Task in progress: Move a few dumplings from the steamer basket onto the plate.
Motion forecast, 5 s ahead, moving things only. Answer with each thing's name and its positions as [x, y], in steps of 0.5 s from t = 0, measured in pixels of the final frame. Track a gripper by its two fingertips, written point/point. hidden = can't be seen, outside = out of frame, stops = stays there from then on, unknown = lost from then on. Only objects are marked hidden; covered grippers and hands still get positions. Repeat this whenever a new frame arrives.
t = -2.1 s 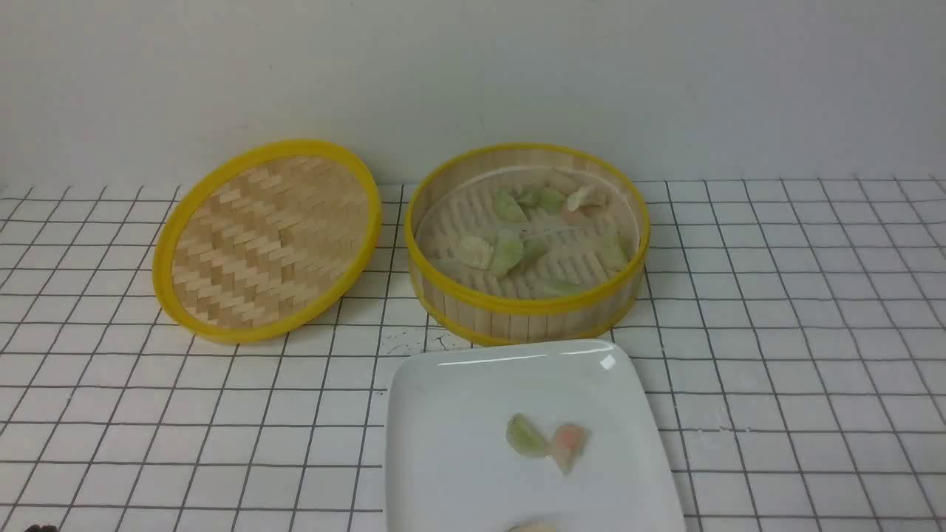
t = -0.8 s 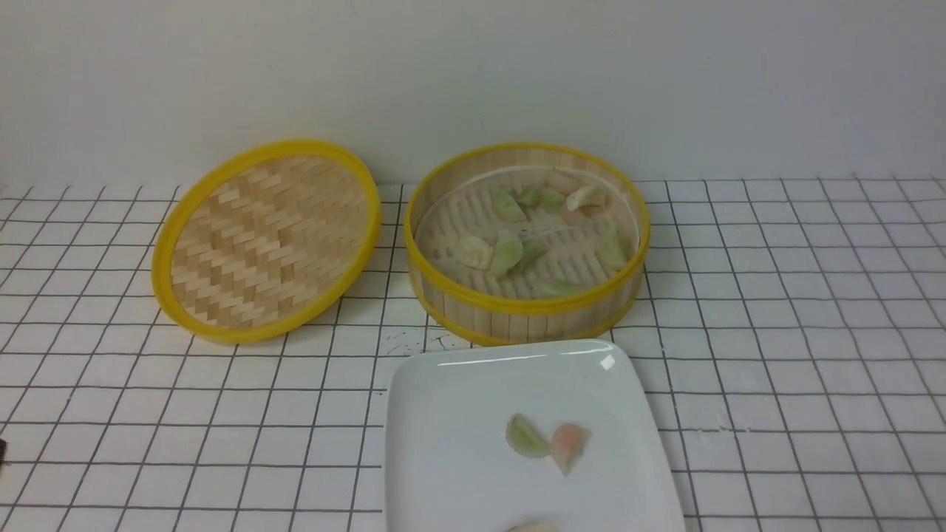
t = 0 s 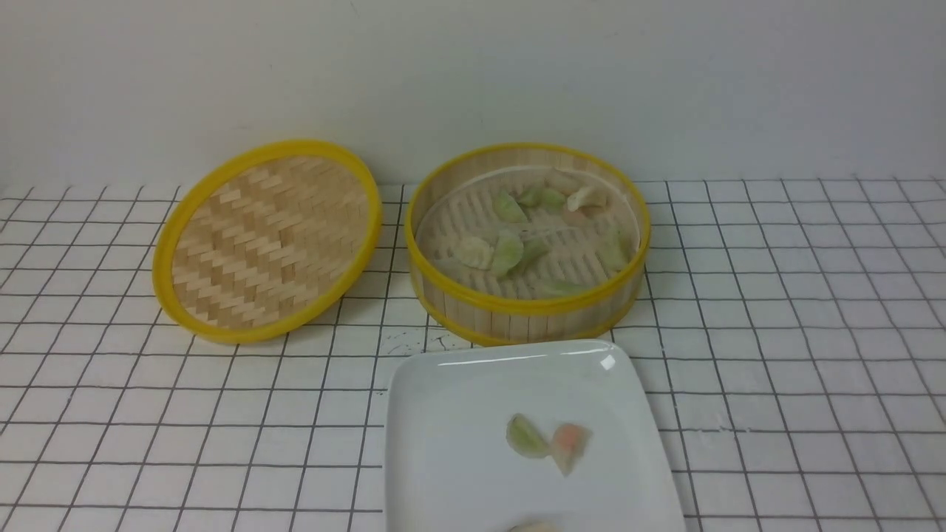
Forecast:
white dumpling: [473, 251] [473, 251] [473, 251] [473, 251] [473, 251] hidden hidden [464, 114] [455, 300] [471, 450] [499, 457]
green dumpling: [507, 253] [507, 253] [507, 253] [507, 253] [508, 253] [515, 257] [528, 262] stops
robot's left gripper: outside [264, 320]/[264, 320] [403, 220]/[403, 220] [444, 212]/[453, 217] [454, 223]/[479, 249] [486, 241]/[509, 270] [473, 204]/[495, 231] [454, 91]/[489, 114] [429, 358]/[470, 370] [448, 454]/[484, 476] [459, 382]/[493, 403]
robot's right gripper: outside outside outside [934, 459]/[934, 459] [876, 433]/[876, 433] [873, 433]/[873, 433] [873, 433]/[873, 433] [872, 430]/[873, 430] [871, 429]/[872, 429] [862, 340]/[862, 340] [725, 158]/[729, 158]

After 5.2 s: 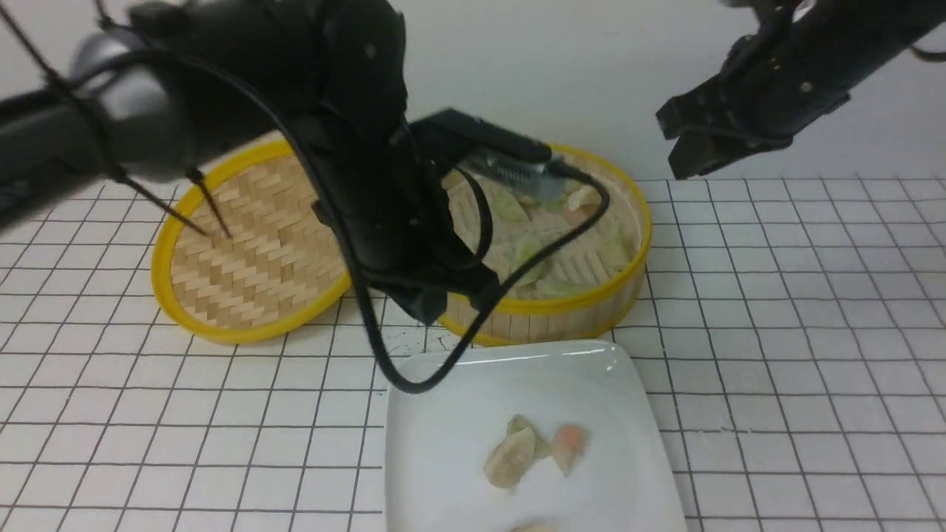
pale green dumpling: [613, 250] [613, 250] [617, 247] [595, 233] [570, 248] [565, 257] [567, 254] [569, 248] [569, 248] [568, 239] [608, 314]
robot's left gripper: [436, 320]/[442, 323] [285, 200]/[285, 200] [226, 293]/[226, 293] [226, 293]/[226, 293] [226, 293]/[226, 293] [225, 292]/[225, 292] [225, 292]/[225, 292] [225, 292]/[225, 292] [226, 301]/[226, 301] stops
robot's right gripper: [678, 170]/[694, 167] [595, 229]/[631, 215] [588, 253]/[619, 240] [579, 214]/[583, 212] [568, 190]/[568, 190] [558, 233]/[584, 223] [556, 249]/[569, 245] [580, 150]/[580, 150] [564, 235]/[587, 228] [569, 256]/[590, 248] [599, 263]/[625, 258]

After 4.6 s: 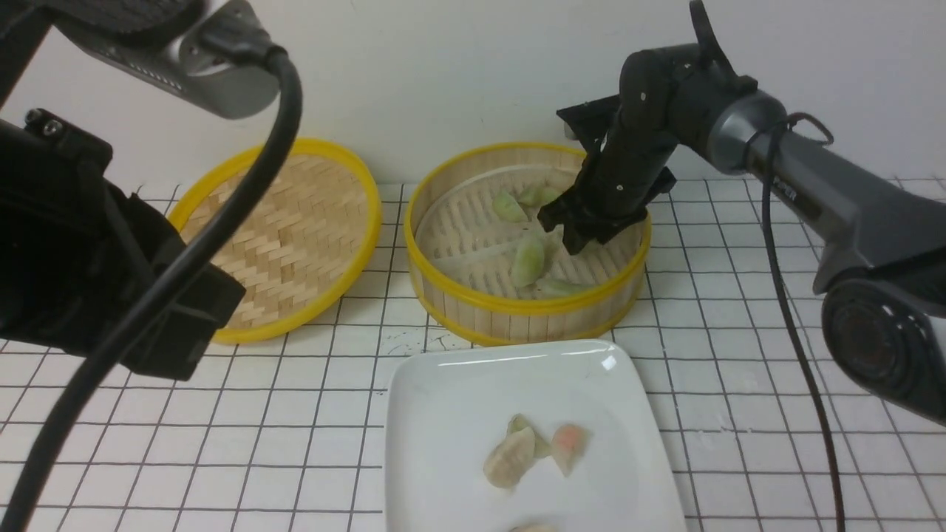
pale green dumpling: [568, 236] [618, 334] [573, 405] stops
green dumpling: [528, 262] [528, 262] [528, 262] [529, 262] [529, 263] [541, 266] [557, 186] [600, 372] [611, 465] [596, 473] [596, 473]
robot's left gripper: [226, 304]/[226, 304] [227, 304]/[227, 304] [229, 318]/[229, 318] [231, 337]/[231, 337] [238, 341]/[238, 341] [239, 342]/[239, 342] [239, 342]/[239, 342] [239, 342]/[239, 342] [239, 342]/[239, 342] [239, 342]/[239, 342] [249, 348]/[249, 348]
robot's right gripper: [571, 246]/[593, 239] [599, 330]/[625, 323] [550, 377]/[599, 357] [499, 243]/[548, 223] [503, 260]/[546, 242] [523, 261]/[548, 249] [541, 170]/[571, 158] [604, 425]/[634, 414] [580, 440]/[631, 424] [676, 277]/[704, 271] outside

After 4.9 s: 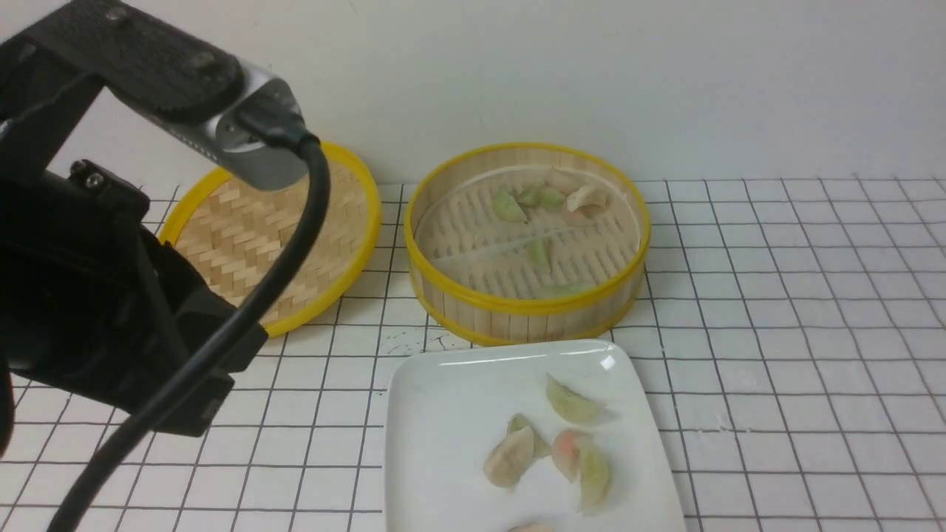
robot's left gripper: [246, 346]/[246, 346] [275, 364]/[275, 364] [88, 397]/[88, 397] [48, 410]/[48, 410] [30, 468]/[30, 468] outside stops

